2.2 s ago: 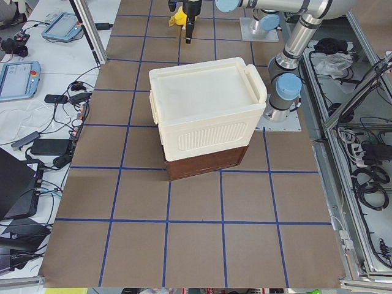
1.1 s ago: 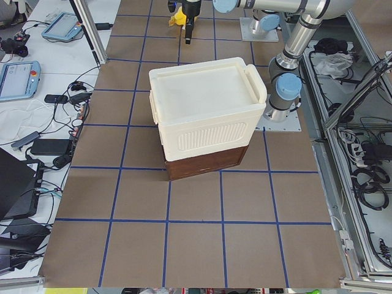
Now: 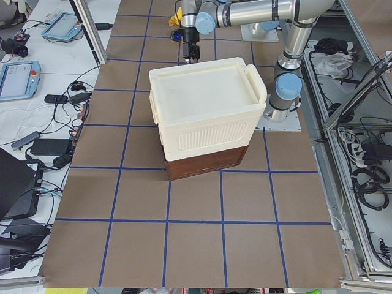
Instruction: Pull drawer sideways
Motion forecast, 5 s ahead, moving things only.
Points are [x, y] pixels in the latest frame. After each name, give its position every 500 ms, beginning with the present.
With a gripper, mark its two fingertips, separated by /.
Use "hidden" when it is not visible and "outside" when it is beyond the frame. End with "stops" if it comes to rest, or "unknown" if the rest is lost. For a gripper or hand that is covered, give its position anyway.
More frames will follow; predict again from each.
black gripper: [189, 64]/[197, 62] [186, 69]/[193, 66] [184, 74]/[190, 70] [182, 80]/[187, 76] [180, 89]/[185, 84] [179, 97]/[183, 91] [179, 100]/[183, 95] [180, 104]/[184, 99] stops

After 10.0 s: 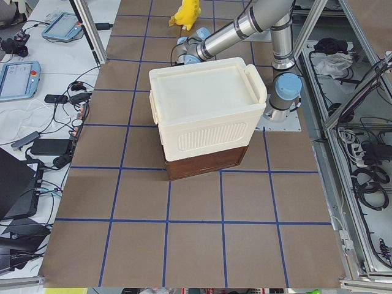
black gripper: [183, 100]/[184, 99] [183, 99]/[185, 97] [184, 97]/[185, 95] [184, 95]/[185, 93] [182, 94]/[185, 89] [182, 92]/[186, 87] [183, 85]/[187, 79] [184, 72]/[188, 66] [186, 58]/[189, 52] [185, 49]/[188, 43] [184, 46]/[185, 42]

